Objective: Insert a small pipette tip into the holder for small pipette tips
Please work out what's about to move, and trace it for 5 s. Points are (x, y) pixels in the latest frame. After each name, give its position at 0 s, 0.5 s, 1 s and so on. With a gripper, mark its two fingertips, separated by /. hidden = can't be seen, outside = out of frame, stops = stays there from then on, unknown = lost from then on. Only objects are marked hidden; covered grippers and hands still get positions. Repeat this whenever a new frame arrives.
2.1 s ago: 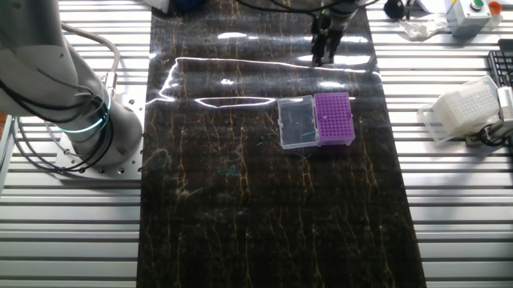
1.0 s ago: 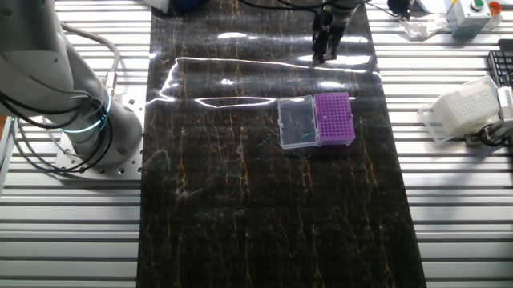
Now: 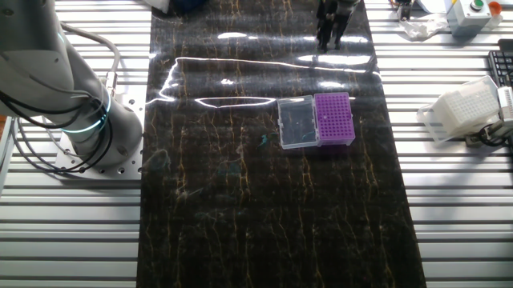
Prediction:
gripper: (321, 52)/(321, 53) (320, 44)/(320, 45) (320, 43)/(320, 44) (320, 43)/(320, 44) (320, 43)/(320, 44) (320, 44)/(319, 45) (320, 43)/(320, 44) (312, 55)/(312, 56) (312, 67)/(312, 68) (314, 78)/(314, 79) (314, 90)/(314, 91)

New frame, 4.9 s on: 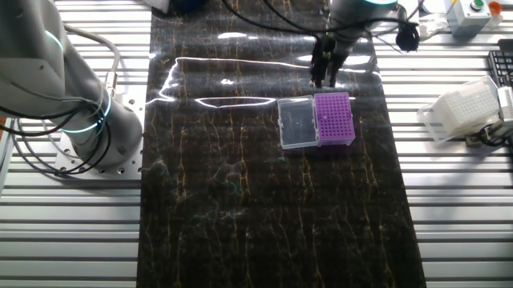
gripper: (314, 88)/(314, 89) (311, 103)/(311, 104) (310, 111)/(310, 112) (308, 116)/(309, 117) (310, 114)/(310, 116) (311, 113)/(311, 114) (311, 113)/(312, 114) (311, 114)/(312, 115) (311, 114)/(312, 115) (314, 114)/(315, 114) (319, 112)/(320, 113)

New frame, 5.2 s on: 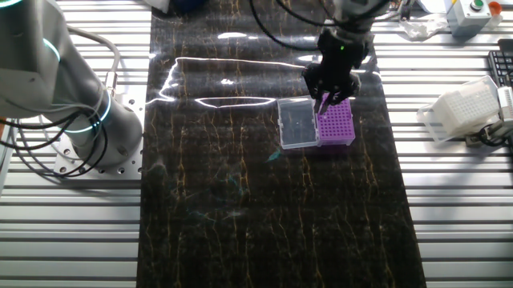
gripper: (319, 112)/(320, 113) (319, 113)/(320, 114) (318, 114)/(320, 114) (317, 115)/(318, 115) (317, 115)/(318, 115) (317, 115)/(318, 115) (318, 117)/(320, 117) (319, 117)/(320, 118) (321, 119)/(323, 119) (324, 120)/(325, 120) (326, 121)/(327, 121)

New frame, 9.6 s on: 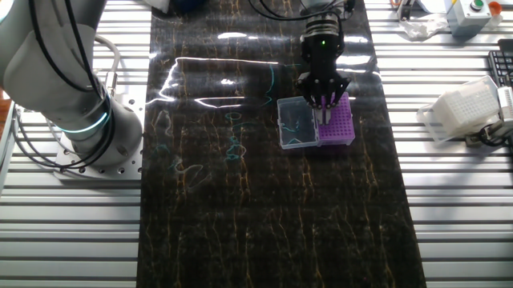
gripper: (325, 124)/(326, 124) (323, 123)/(329, 123) (325, 120)/(325, 120) (323, 121)/(323, 121) (322, 122)/(322, 122) (320, 123)/(320, 123) (319, 123)/(319, 123) (319, 123)/(319, 123) (317, 124)/(317, 124) (316, 125)/(316, 125) (315, 129)/(315, 129)

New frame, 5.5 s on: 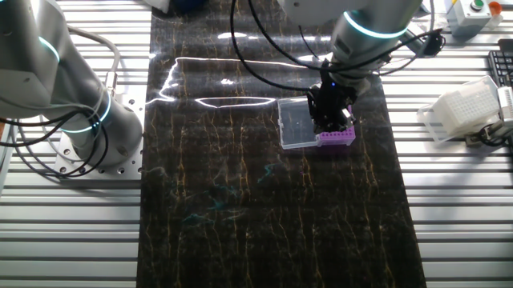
gripper: (318, 133)/(318, 133) (322, 135)/(322, 135) (325, 137)/(325, 137) stops

